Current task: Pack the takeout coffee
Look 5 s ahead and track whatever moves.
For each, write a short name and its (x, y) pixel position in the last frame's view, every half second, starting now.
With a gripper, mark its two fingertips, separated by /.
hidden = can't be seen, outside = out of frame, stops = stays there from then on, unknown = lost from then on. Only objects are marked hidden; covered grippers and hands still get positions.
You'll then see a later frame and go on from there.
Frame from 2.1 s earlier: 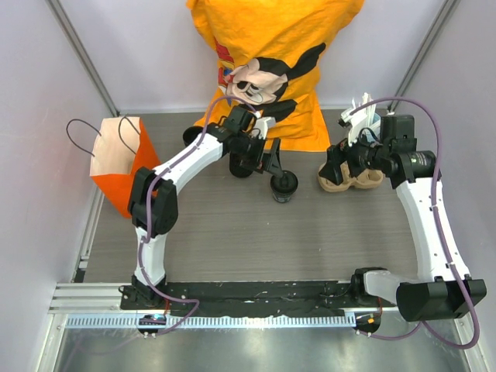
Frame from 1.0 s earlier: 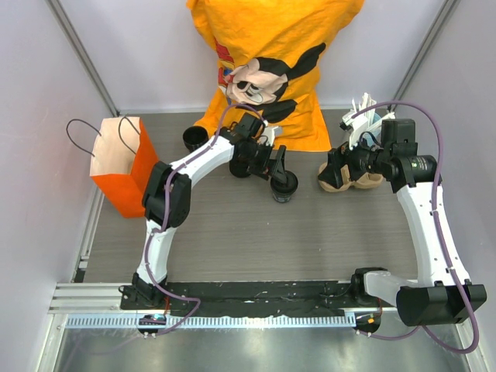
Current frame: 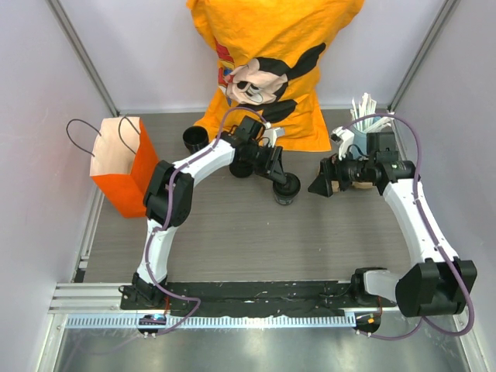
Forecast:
robot's right gripper: (309, 188)/(325, 178) (307, 182)/(317, 180) (305, 178)/(314, 179) (298, 183)/(305, 184) (296, 179)/(302, 181) (294, 175)/(299, 177) (293, 171)/(297, 173) (291, 175)/(295, 176) (291, 178)/(295, 178) (289, 179)/(293, 178) (287, 180)/(291, 178)

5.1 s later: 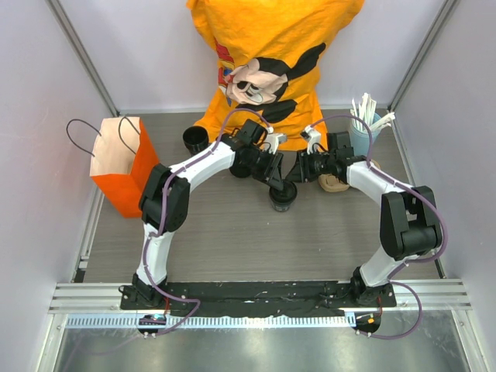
robot's left gripper: (275, 187)/(282, 189) (273, 187)/(280, 190) (273, 188)/(280, 191) (271, 188)/(279, 190) (271, 188)/(279, 190) (271, 187)/(278, 190) (270, 187)/(278, 189) (269, 187)/(277, 189) stops
robot's right gripper: (286, 180)/(291, 178) (285, 182)/(291, 179) (293, 180)/(305, 175) (295, 193)/(304, 191) (294, 195)/(302, 194) (294, 195)/(301, 195) (293, 192)/(301, 192) (292, 191)/(300, 190) (288, 191)/(297, 189) (287, 190)/(296, 187) (287, 181)/(299, 175)

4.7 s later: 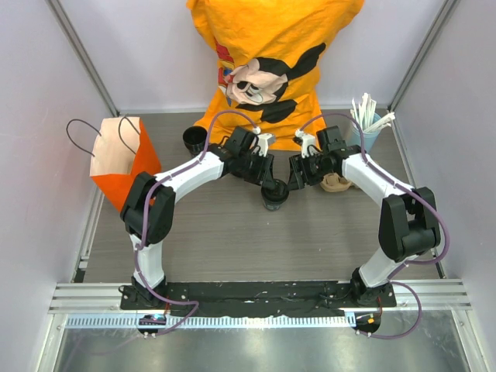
orange paper bag: (126, 167) (126, 167) (126, 167) (126, 167) (126, 167) (126, 167) (126, 167) (126, 167) (127, 167) (141, 170) (158, 174)
robot's left gripper: (266, 185)/(273, 188) (266, 184)/(273, 187) (258, 181)/(271, 185) (260, 172)/(275, 179) (219, 136)/(241, 142) (140, 101)/(174, 108) (103, 117)/(139, 120) (111, 121)/(127, 121) (124, 121)/(125, 122) (130, 124)/(131, 124) (152, 133)/(152, 133)
robot's right gripper: (288, 189)/(298, 185) (287, 178)/(300, 172) (288, 180)/(301, 173) (288, 180)/(301, 173) (291, 181)/(306, 169) (295, 178)/(307, 161) (295, 181)/(306, 162) (295, 183)/(305, 164) stops

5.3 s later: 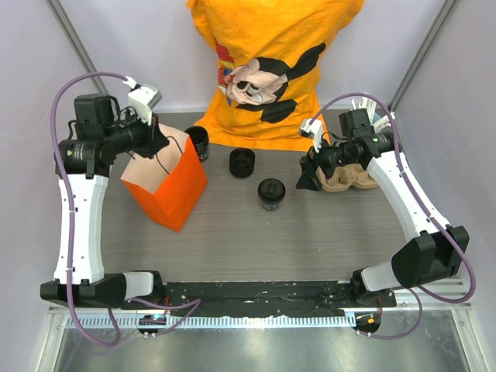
orange paper bag: (164, 177) (179, 184) (194, 189) (202, 194) stops
robot's left gripper: (168, 140)/(169, 140) (189, 152)/(190, 152) (200, 165)/(200, 166) (201, 165)/(206, 176) (177, 133)/(196, 159) (145, 132)/(174, 147) (135, 131)/(166, 143) stops
robot's right gripper: (297, 186)/(306, 167) (297, 188)/(306, 168) (298, 189)/(307, 169) (298, 190)/(307, 171) (289, 192)/(296, 171) (277, 192)/(283, 172) (272, 199)/(275, 181) (270, 202)/(272, 189) (268, 199)/(269, 190) (269, 201)/(269, 196) (276, 197)/(277, 193)

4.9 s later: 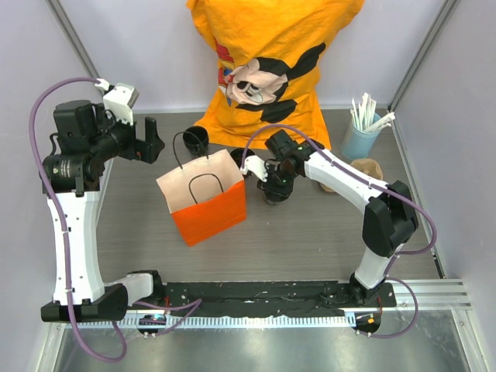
black lidded coffee cup: (274, 188) (275, 184) (275, 155) (253, 136) (228, 126) (214, 151) (213, 161) (221, 158) (240, 156) (245, 153) (249, 150)
orange paper bag: (203, 197) (203, 197) (203, 197) (203, 197) (203, 197) (203, 197) (203, 196) (209, 191) (228, 186) (232, 187) (236, 188)
robot's left gripper: (132, 133)/(163, 143) (133, 133)/(163, 143) (132, 134)/(163, 142) (132, 128)/(162, 138) (154, 129)/(180, 143) (167, 130)/(190, 145) (182, 139)/(195, 149) (192, 143)/(197, 146) (217, 138)/(220, 140) (232, 137)/(234, 139) (238, 133)/(239, 134)
robot's right gripper: (275, 199)/(276, 194) (276, 191)/(276, 190) (275, 165)/(275, 164) (268, 123)/(269, 122) (241, 126)/(241, 125) (222, 149)/(223, 149) (218, 158)/(219, 158) (222, 155)/(223, 154) (241, 154)/(242, 153) (257, 148)/(258, 147) (255, 150)/(256, 150)

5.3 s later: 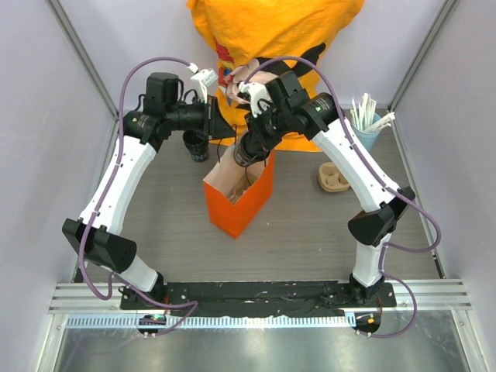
black lidded coffee cup: (251, 149) (245, 156) (246, 163) (247, 165) (250, 168) (254, 166) (259, 162) (263, 162) stops
orange paper bag: (239, 188) (236, 185) (237, 186) (238, 187) (237, 187) (238, 187) (246, 186) stops
robot's left gripper: (235, 132)/(236, 133) (231, 131)/(232, 132) (233, 133)/(233, 133) (239, 137)/(239, 137) (232, 134)/(233, 134) (227, 131)/(228, 131) (222, 129)/(223, 129) (214, 126)/(215, 126) stops
robot's right gripper: (250, 150)/(251, 149) (246, 156)/(247, 155) (247, 163)/(247, 162) (246, 166)/(246, 165) (248, 168)/(249, 167) (251, 168)/(252, 167) (255, 165)/(256, 164) (260, 166)/(260, 165) (262, 168)/(263, 167) stops

